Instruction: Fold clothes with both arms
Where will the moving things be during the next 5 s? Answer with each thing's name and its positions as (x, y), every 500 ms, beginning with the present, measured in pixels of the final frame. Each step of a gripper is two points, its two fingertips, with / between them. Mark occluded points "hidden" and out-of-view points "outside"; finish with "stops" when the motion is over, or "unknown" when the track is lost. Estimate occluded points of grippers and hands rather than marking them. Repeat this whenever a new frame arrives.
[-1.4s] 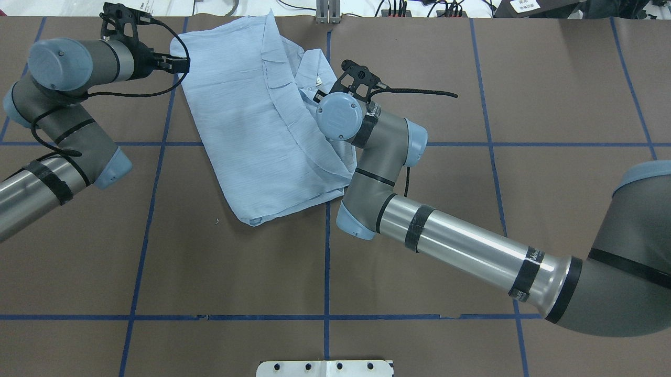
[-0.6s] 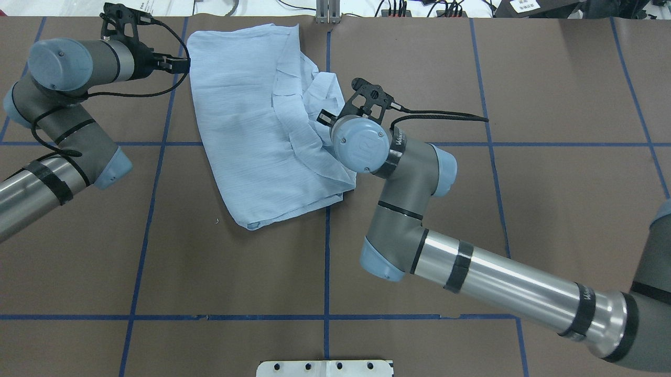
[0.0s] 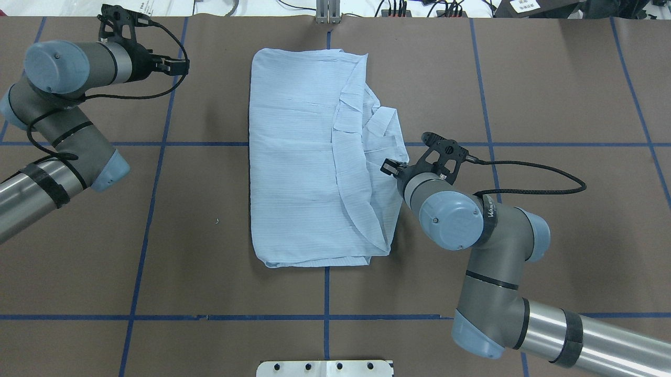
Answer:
light blue shirt: (320, 159) (324, 160) (328, 162) (331, 162) (334, 162) stops
robot's left gripper: (154, 54)/(188, 63) (153, 54)/(187, 64) (153, 55)/(187, 65) (156, 59)/(190, 69) (156, 61)/(190, 71) (156, 61)/(189, 71) (156, 61)/(189, 71) (156, 62)/(189, 72) (157, 62)/(190, 72) (157, 62)/(191, 72) (164, 63)/(197, 72)
robot's right gripper: (398, 166)/(399, 166) (414, 161)/(420, 164) (398, 141)/(429, 148) (362, 163)/(404, 161) (357, 180)/(392, 167) (356, 184)/(389, 169) (355, 187)/(388, 171) (361, 186)/(392, 170) (383, 172)/(415, 153) (436, 163)/(470, 143) (441, 160)/(478, 141)

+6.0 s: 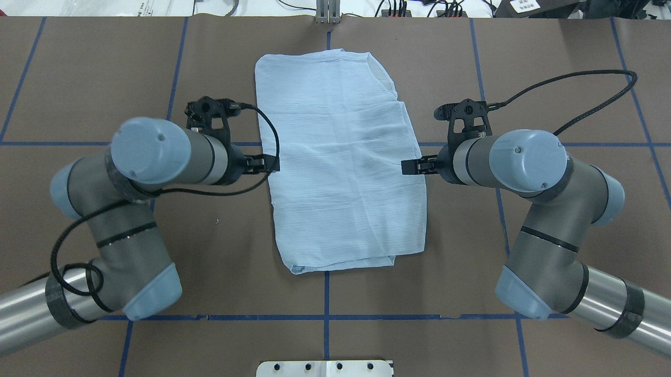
robot's left gripper: (233, 167)/(272, 165) (257, 225)/(295, 222) (264, 251)/(302, 248) (279, 253)/(295, 251) (287, 252)/(287, 252) (288, 251)/(288, 251) stops
robot's right gripper: (408, 166)/(446, 161) (409, 166)/(447, 162) (409, 166)/(447, 162) (409, 167)/(447, 162) (407, 165)/(445, 163) (388, 177)/(425, 189) (367, 208)/(402, 228) (371, 221)/(403, 244) (371, 232)/(401, 258) (369, 243)/(399, 269) (368, 243)/(397, 268)

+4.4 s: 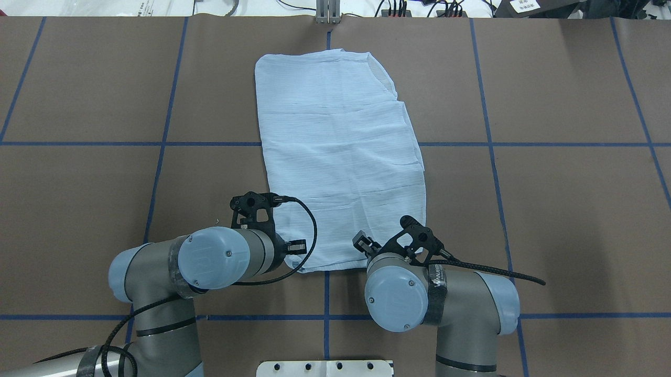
light blue shirt: (339, 161) (339, 161) (339, 161) (339, 161) (339, 161) (341, 172) (347, 196) (347, 194) (344, 176) (344, 173) (345, 169)
robot's left gripper: (289, 247)/(289, 247) (289, 247)/(290, 247) (289, 246)/(289, 246) (289, 246)/(289, 246) (289, 246)/(289, 246) (295, 245)/(295, 245) (291, 259)/(291, 259) (280, 243)/(280, 243) (270, 169)/(270, 169) (278, 135)/(278, 135) (287, 123)/(287, 123)
robot's right gripper: (369, 242)/(399, 268) (369, 243)/(398, 269) (365, 242)/(392, 266) (375, 242)/(383, 250) (379, 242)/(379, 242) (379, 246)/(380, 246) (381, 285)/(381, 286) (375, 260)/(375, 260) (368, 183)/(368, 183) (366, 144)/(367, 144) (364, 129)/(365, 130)

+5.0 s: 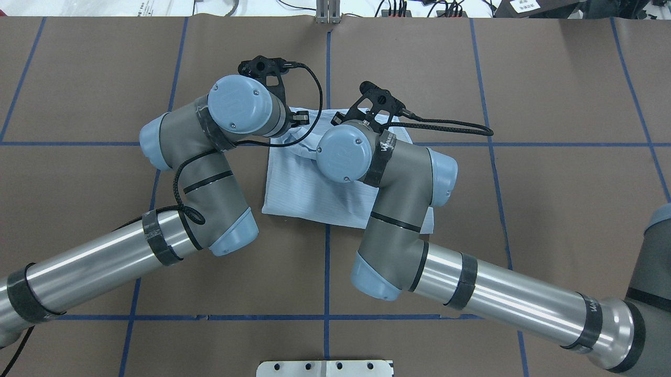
robot's left gripper: (287, 123)/(287, 123) (285, 112)/(285, 112) (283, 110)/(284, 110) (255, 99)/(286, 101) (254, 124)/(291, 128) (261, 119)/(296, 123) (257, 92)/(292, 94) (258, 73)/(294, 76) (235, 84)/(274, 91) (221, 88)/(261, 98) (224, 86)/(265, 95)
robot's right gripper: (364, 130)/(365, 130) (367, 119)/(368, 119) (358, 115)/(362, 118) (345, 104)/(372, 115) (366, 109)/(405, 118) (370, 110)/(410, 118) (374, 113)/(414, 121) (377, 116)/(416, 123) (379, 139)/(419, 146) (365, 183)/(405, 194) (377, 205)/(414, 214)

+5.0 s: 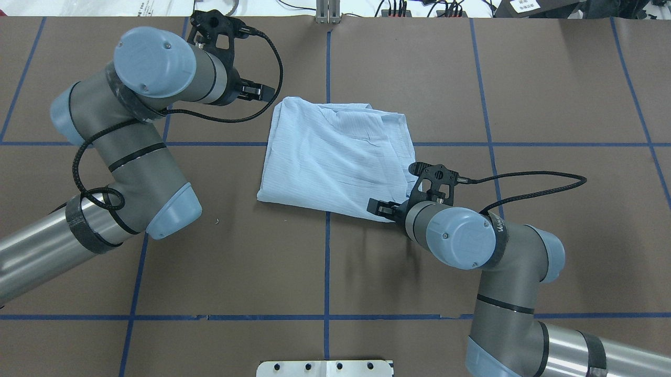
robot's left gripper: (224, 86)/(265, 95) (224, 86)/(265, 95) (223, 88)/(263, 97) (190, 106)/(233, 119) (118, 114)/(162, 135) (19, 86)/(65, 113) outside/(16, 123) outside outside outside outside
robot's right gripper: (376, 204)/(414, 214) (385, 213)/(421, 222) (385, 199)/(423, 207) (439, 144)/(486, 145) (558, 101)/(607, 90) (662, 109)/outside outside outside outside stops

